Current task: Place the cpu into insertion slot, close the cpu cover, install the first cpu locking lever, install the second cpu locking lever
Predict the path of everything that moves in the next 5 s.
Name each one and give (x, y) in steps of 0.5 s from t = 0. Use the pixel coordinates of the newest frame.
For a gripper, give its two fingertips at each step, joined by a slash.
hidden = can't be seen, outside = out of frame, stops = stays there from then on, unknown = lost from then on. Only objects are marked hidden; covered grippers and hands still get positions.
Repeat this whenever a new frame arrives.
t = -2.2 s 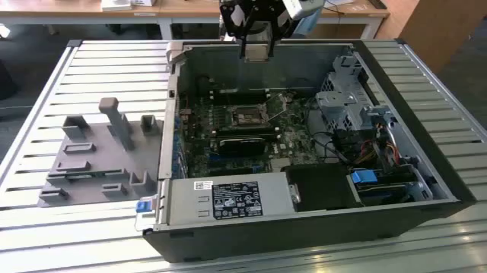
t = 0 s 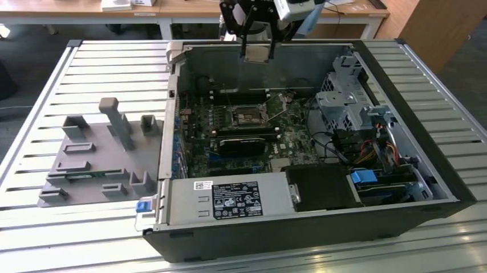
silver square CPU: (257, 53) (257, 54) (257, 54) (257, 55) (257, 55) (257, 57) (258, 58) (258, 59) (258, 60) stops
gripper: (268, 62)/(245, 59) (268, 63)/(245, 59) (268, 64)/(246, 59) (269, 64)/(247, 59) (269, 66)/(247, 59) (269, 67)/(248, 60) (269, 68)/(249, 60) (269, 70)/(251, 61) (269, 72)/(252, 62) stops

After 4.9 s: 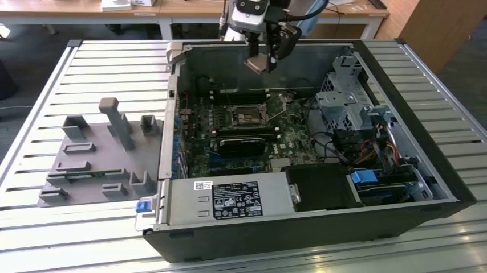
silver square CPU: (258, 63) (258, 64) (257, 65) (257, 66) (257, 67) (257, 68) (257, 69) (257, 71) (257, 72) (257, 74) (257, 78)
gripper: (269, 75)/(254, 64) (268, 77)/(254, 65) (268, 78)/(254, 66) (267, 80)/(253, 68) (267, 80)/(253, 68) (267, 81)/(254, 69) (266, 83)/(255, 70) (266, 84)/(256, 71) (265, 86)/(257, 72) (264, 89)/(258, 75) (263, 92)/(258, 78)

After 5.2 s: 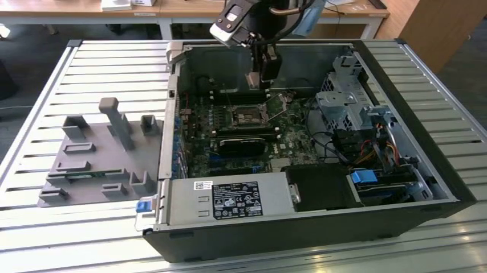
silver square CPU: (257, 79) (257, 82) (257, 84) (256, 87) (256, 90) (256, 91) (256, 92) (256, 93) (256, 94) (255, 96) (255, 98)
gripper: (263, 94)/(258, 79) (262, 97)/(257, 83) (261, 99)/(256, 85) (260, 102)/(256, 88) (259, 104)/(255, 90) (259, 105)/(255, 91) (259, 106)/(255, 92) (259, 107)/(255, 93) (259, 108)/(255, 94) (259, 110)/(255, 96) (257, 113)/(253, 99)

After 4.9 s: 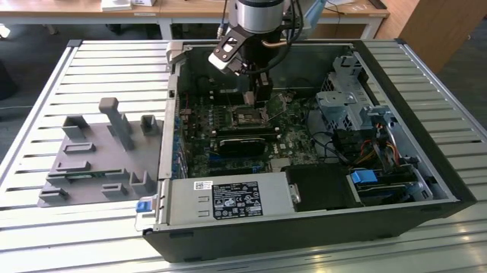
silver square CPU: (255, 98) (253, 100) (252, 101) (252, 101) (252, 102) (252, 102) (251, 103) (251, 105) (250, 106) stops
gripper: (258, 112)/(254, 98) (255, 115)/(251, 101) (255, 115)/(251, 101) (255, 116)/(251, 102) (255, 116)/(251, 102) (255, 116)/(251, 102) (254, 117)/(251, 104) (253, 119)/(250, 105) (252, 120)/(249, 107) stops

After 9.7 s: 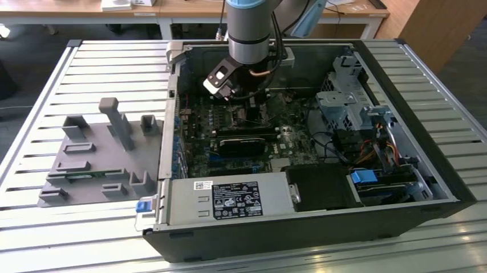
gripper: (249, 128)/(247, 115) (249, 129)/(247, 113) (249, 129)/(247, 113) (250, 127)/(247, 111) (249, 123)/(247, 112) (249, 120)/(248, 115) (248, 117)/(248, 117) stops

